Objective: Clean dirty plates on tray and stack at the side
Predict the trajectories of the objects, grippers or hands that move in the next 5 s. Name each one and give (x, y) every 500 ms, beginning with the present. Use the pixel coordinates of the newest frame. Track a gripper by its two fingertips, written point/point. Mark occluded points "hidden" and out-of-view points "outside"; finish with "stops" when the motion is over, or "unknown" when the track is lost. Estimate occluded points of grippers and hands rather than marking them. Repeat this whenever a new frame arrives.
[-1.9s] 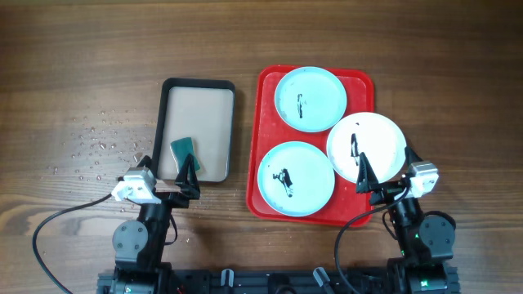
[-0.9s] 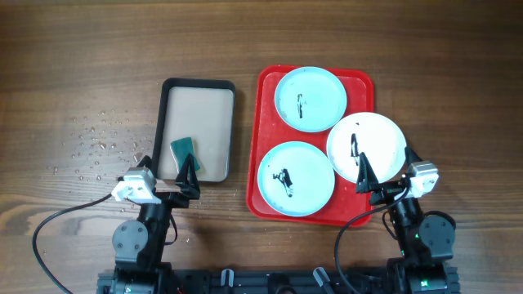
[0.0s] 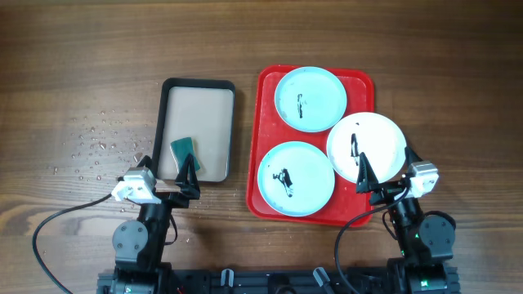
robot's left gripper: (149, 158)/(188, 154) (149, 158)/(188, 154) (149, 158)/(188, 154) (149, 158)/(188, 154) (149, 158)/(188, 154) (149, 158)/(188, 154) (151, 149)/(191, 149) (151, 124)/(194, 111) (176, 152)/(197, 143) (182, 153)/(194, 148) (193, 169)/(193, 169)
robot's right gripper: (363, 154)/(405, 148) (363, 154)/(405, 148) (363, 154)/(405, 148) (363, 154)/(405, 148) (363, 154)/(405, 148) (363, 154)/(405, 148) (351, 160)/(391, 144) (343, 126)/(379, 117) (323, 160)/(343, 162) stops

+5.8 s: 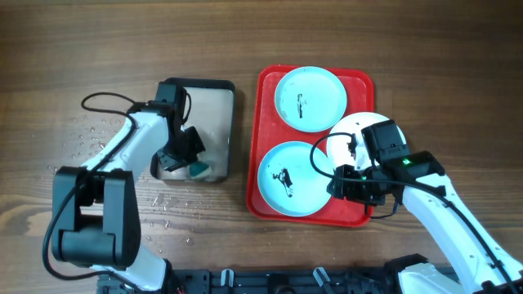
green and yellow sponge: (195, 165) (241, 136) (287, 168) (287, 167) (296, 170) (298, 160) (293, 167) (272, 166) (274, 158) (276, 151) (280, 144)
light blue plate: (296, 179) (291, 174) (291, 169) (291, 167) (292, 165) (293, 161) (291, 166) (290, 166) (288, 160) (286, 155) (287, 151)
light blue plate: (311, 99) (311, 99) (311, 99) (312, 98) (317, 96) (323, 92) stops
robot's left gripper: (191, 164)/(191, 164) (237, 131)/(238, 131) (286, 162)/(287, 162) (297, 159)/(297, 159) (263, 162)/(263, 162) (305, 158)/(305, 158) (263, 159)/(263, 159) (271, 162)/(271, 162) (287, 172)/(287, 172) (253, 151)/(253, 151) (274, 136)/(274, 136)
robot's right gripper: (328, 188)/(345, 192) (325, 179)/(325, 179) (324, 177)/(325, 177) (324, 177)/(325, 178) (322, 176)/(322, 177) (324, 176)/(325, 177) (323, 177)/(323, 177) (323, 177)/(323, 177) (321, 168)/(322, 168) (316, 167)/(316, 167) (316, 170)/(317, 170)

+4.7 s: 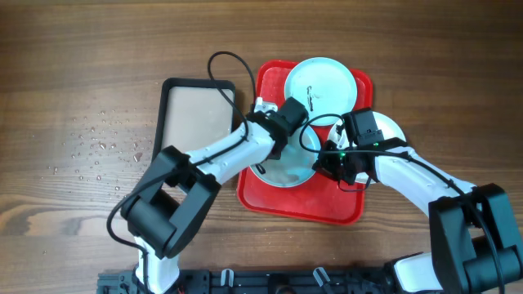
green and yellow sponge: (275, 148) (283, 141) (258, 157) (277, 150) (264, 159) (228, 146) (195, 128) (201, 135) stops
light blue plate: (285, 153) (288, 151) (280, 160) (284, 155) (283, 159) (287, 159) (293, 155) (299, 142) (297, 129) (295, 126) (295, 144)
robot's left gripper: (252, 147)/(252, 147) (286, 134)/(286, 134) (248, 155)/(248, 155) (272, 142)/(272, 142) (271, 163)/(271, 163) (236, 133)/(236, 133) (191, 126)/(191, 126) (193, 130)/(202, 127) (176, 123)/(213, 109) stops
robot's right gripper: (315, 167)/(315, 168) (316, 170)/(317, 170) (314, 171)/(314, 171) (316, 172)/(316, 172) (316, 172)/(316, 172) (316, 172)/(316, 172) (332, 148)/(332, 148) (339, 138)/(340, 138) (320, 125)/(320, 124) (318, 125)/(318, 125) (318, 134)/(319, 134)

